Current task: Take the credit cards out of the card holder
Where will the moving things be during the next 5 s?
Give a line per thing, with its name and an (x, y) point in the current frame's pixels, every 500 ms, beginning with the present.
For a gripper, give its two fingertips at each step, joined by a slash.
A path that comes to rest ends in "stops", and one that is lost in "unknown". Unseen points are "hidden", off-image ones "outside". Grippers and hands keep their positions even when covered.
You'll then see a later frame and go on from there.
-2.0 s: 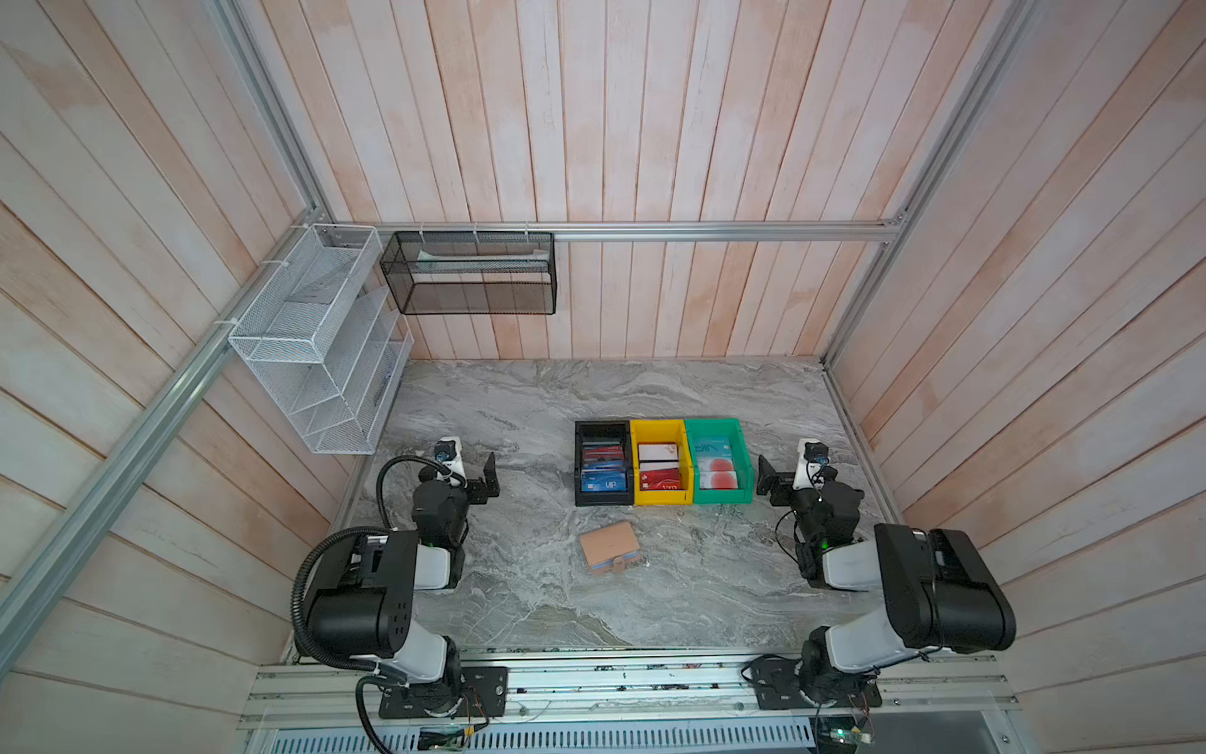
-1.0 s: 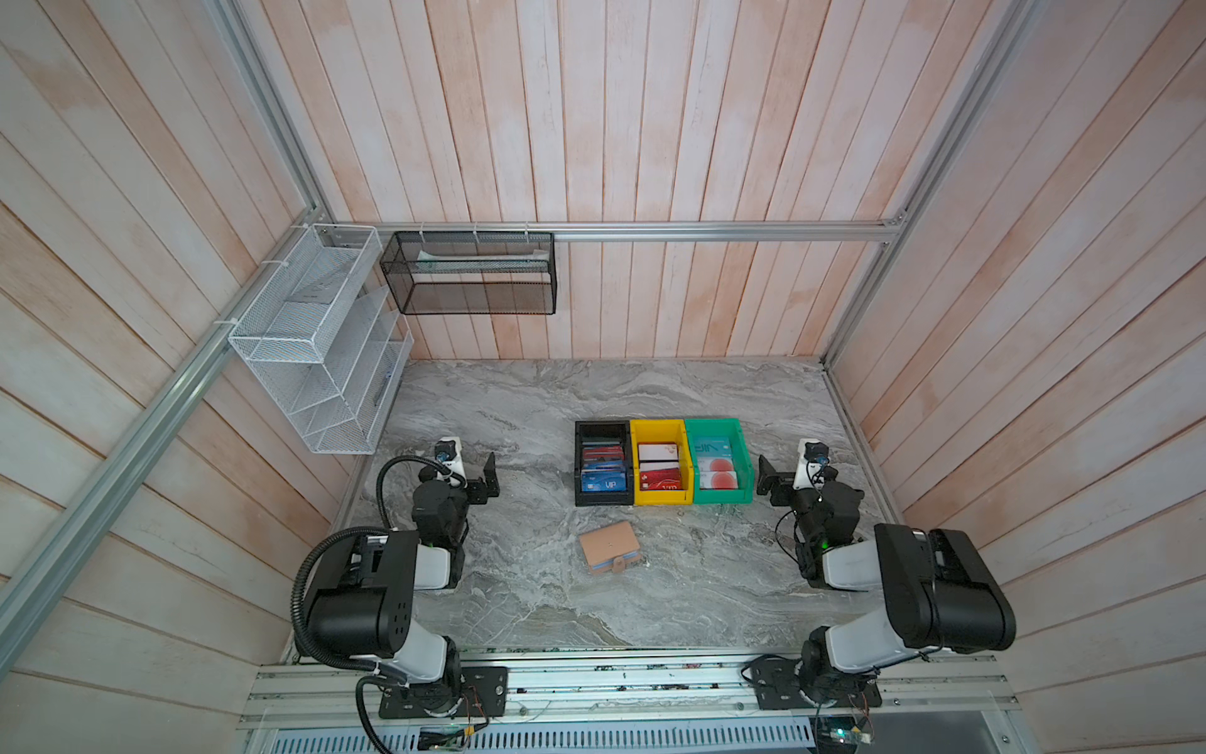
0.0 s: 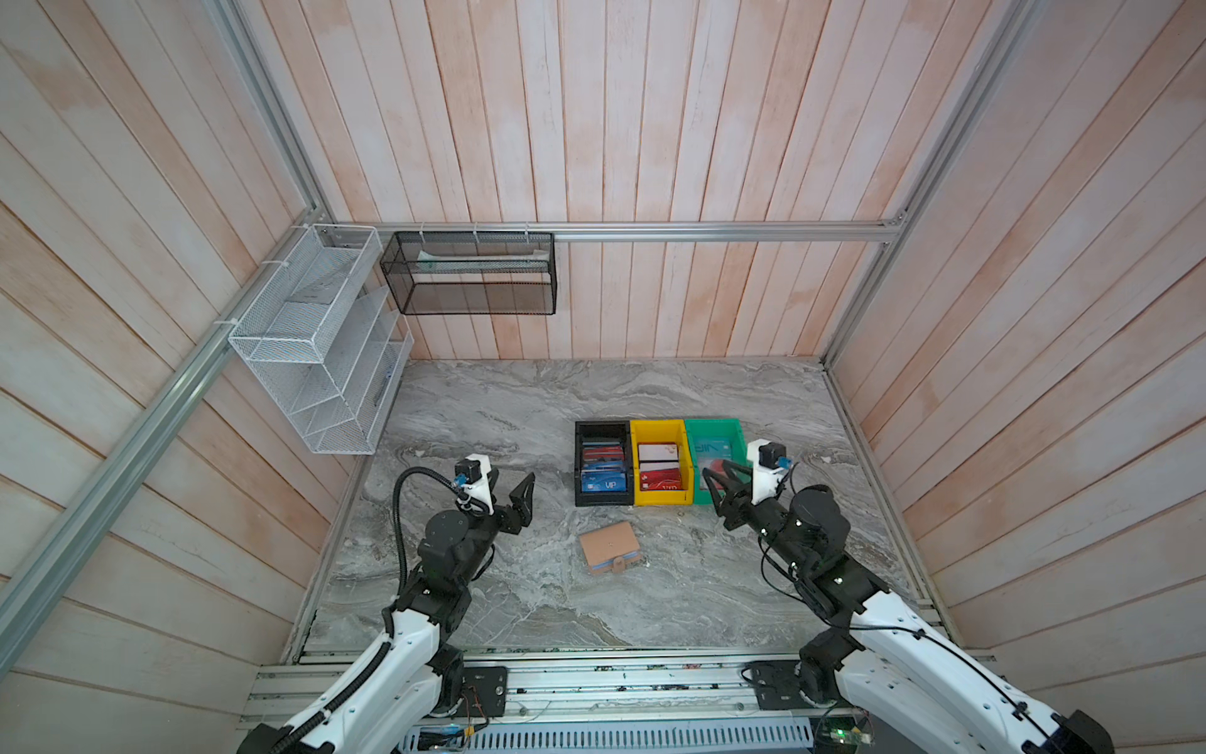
tan card holder: (610, 547) (610, 547) (611, 547) (612, 547) (616, 558) (620, 571) (607, 582) stops
left gripper: (488, 469)/(533, 473) (535, 509)/(556, 509) (555, 520)/(569, 512) (575, 531)/(582, 516) (588, 550)/(593, 533) (599, 571)/(605, 554) (569, 555)/(575, 540) (563, 572)/(568, 557) (574, 590)/(578, 574) (583, 594)/(587, 578) (587, 591)/(590, 576)
right gripper: (703, 469)/(729, 462) (665, 545)/(671, 539) (652, 542)/(658, 537) (639, 540)/(645, 534) (629, 537)/(635, 531) (620, 535)/(626, 528) (596, 546)/(602, 540) (605, 555)/(609, 549) (619, 568)/(623, 561) (629, 576)/(633, 570) (617, 582)/(621, 575)

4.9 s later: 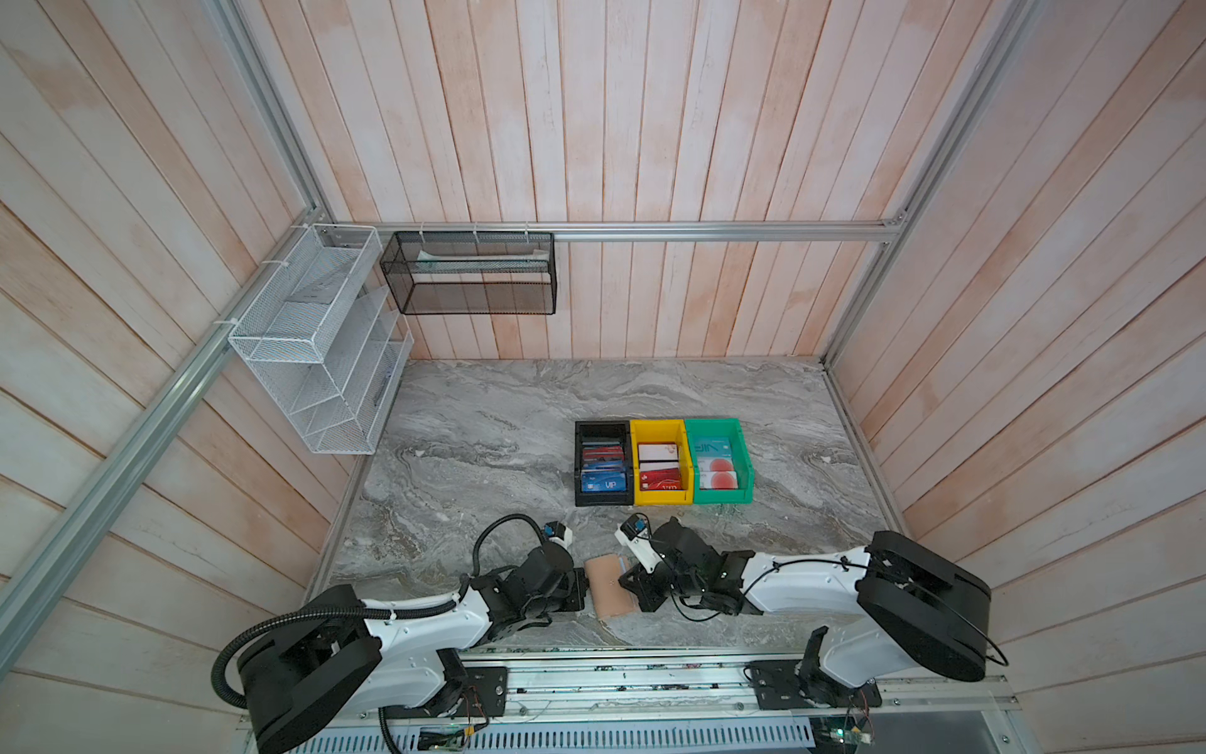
tan card holder: (610, 584) (610, 582) (613, 582) (614, 582) (611, 581) (597, 581) (590, 579) (583, 575) (579, 571) (576, 564) (573, 558)
blue credit card: hidden hidden hidden hidden (615, 585) (601, 590) (593, 590) (586, 585) (584, 581) (582, 576) (579, 569)
left gripper: (586, 592)/(590, 577) (590, 582)/(594, 567) (591, 587)/(595, 574) (592, 590)/(596, 577) (590, 590)/(594, 577) (571, 588)/(575, 575) (565, 584)/(569, 571) (561, 575)/(565, 562) (567, 559)/(571, 548) (566, 545)/(570, 537) (563, 541)/(567, 533)
right gripper: (618, 582)/(622, 575) (610, 581)/(614, 575) (628, 587)/(631, 581) (632, 588)/(636, 583) (619, 589)/(621, 584) (580, 579)/(584, 573) (570, 572)/(574, 566) (570, 563)/(573, 557) (573, 559)/(577, 553) (577, 567)/(581, 561) (579, 590)/(582, 584)

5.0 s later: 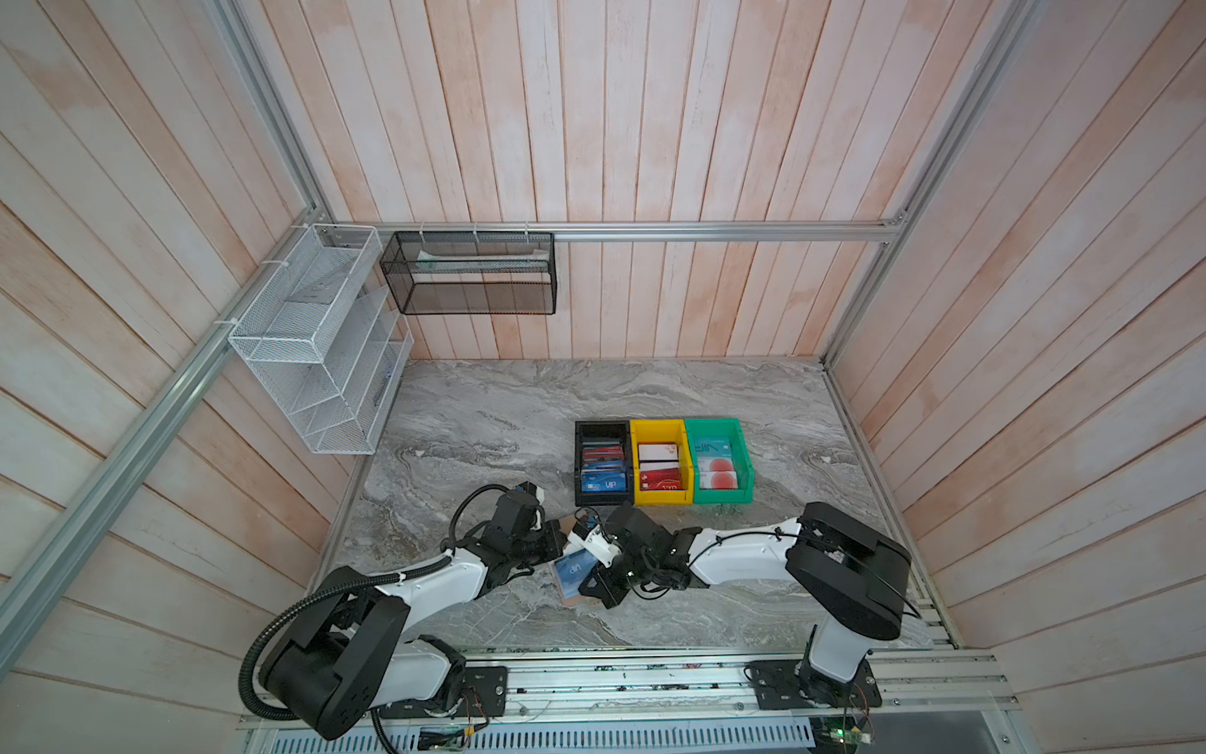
tan card holder: (573, 558) (569, 553) (573, 543) (577, 533) (580, 524) (586, 524) (593, 524) (596, 525) (596, 526) (596, 526) (600, 542)
blue credit card: (579, 569) (579, 563) (584, 550) (586, 537) (590, 528) (596, 526) (604, 524) (608, 524) (609, 524) (609, 524) (609, 539)
left gripper: (563, 541)/(567, 533) (553, 563)/(554, 556) (560, 558)/(562, 550) (556, 532)/(560, 524) (562, 533)/(563, 526) (564, 540)/(565, 533) (565, 561)/(567, 553) (571, 548)/(572, 540) (578, 524)/(578, 516) (577, 522)/(577, 515) (577, 547)/(578, 539)
right gripper: (579, 590)/(582, 584) (590, 583)/(592, 577) (599, 562)/(601, 556) (603, 547)/(607, 541) (607, 539)/(609, 533) (617, 526)/(620, 520) (625, 523)/(627, 517) stops

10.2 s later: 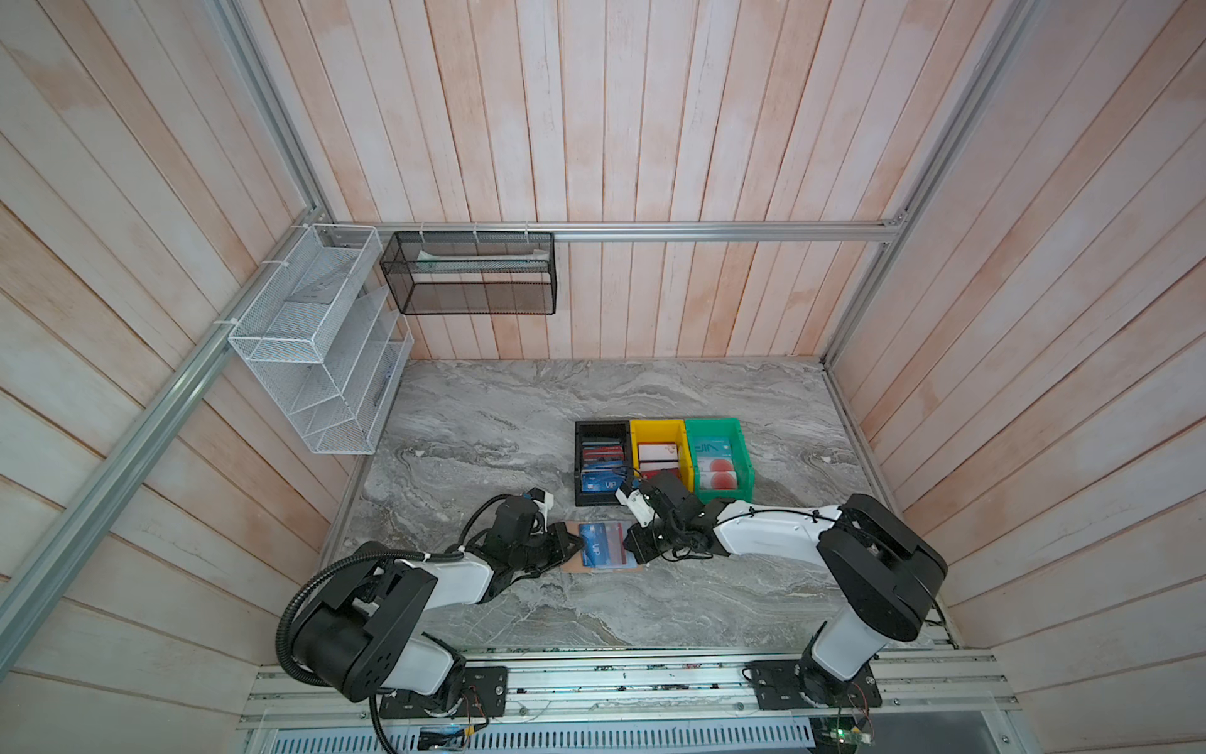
blue credit card: (594, 545) (580, 543) (588, 532) (592, 526) (594, 526) (595, 524) (592, 520) (596, 472) (603, 462) (601, 469) (600, 478)
right gripper: (624, 545)/(626, 539) (629, 550)/(631, 545) (616, 544)/(619, 537) (609, 540)/(614, 531) (599, 537)/(609, 524) (601, 533)/(604, 527) (598, 524)/(600, 520) (602, 475)/(604, 472) (608, 463)/(610, 459) (607, 470)/(610, 466) (606, 484)/(610, 478)

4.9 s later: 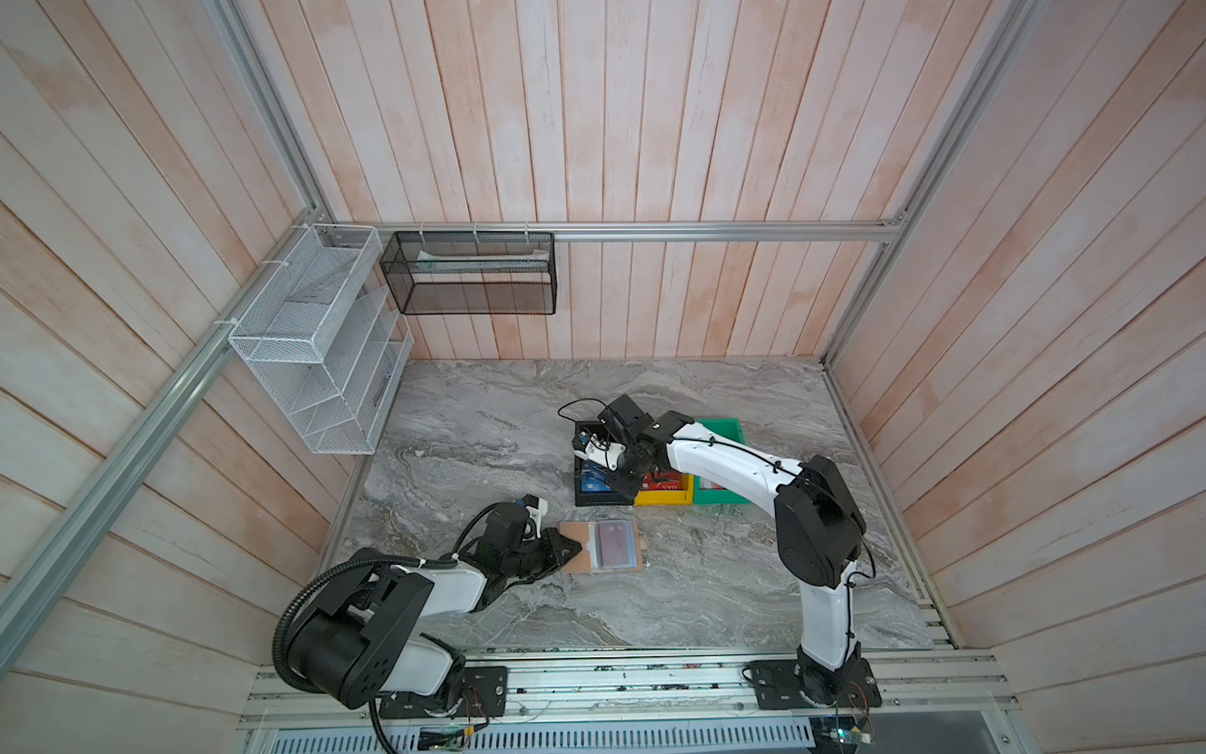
right gripper: (607, 483)/(610, 477) (601, 490)/(607, 483) (601, 490)/(607, 483) (609, 492)/(615, 485) (629, 522)/(633, 516) (629, 533)/(632, 528) (629, 537)/(631, 532) (624, 533)/(626, 528) (612, 535)/(616, 530) (604, 542)/(606, 537) (579, 545)/(582, 539)

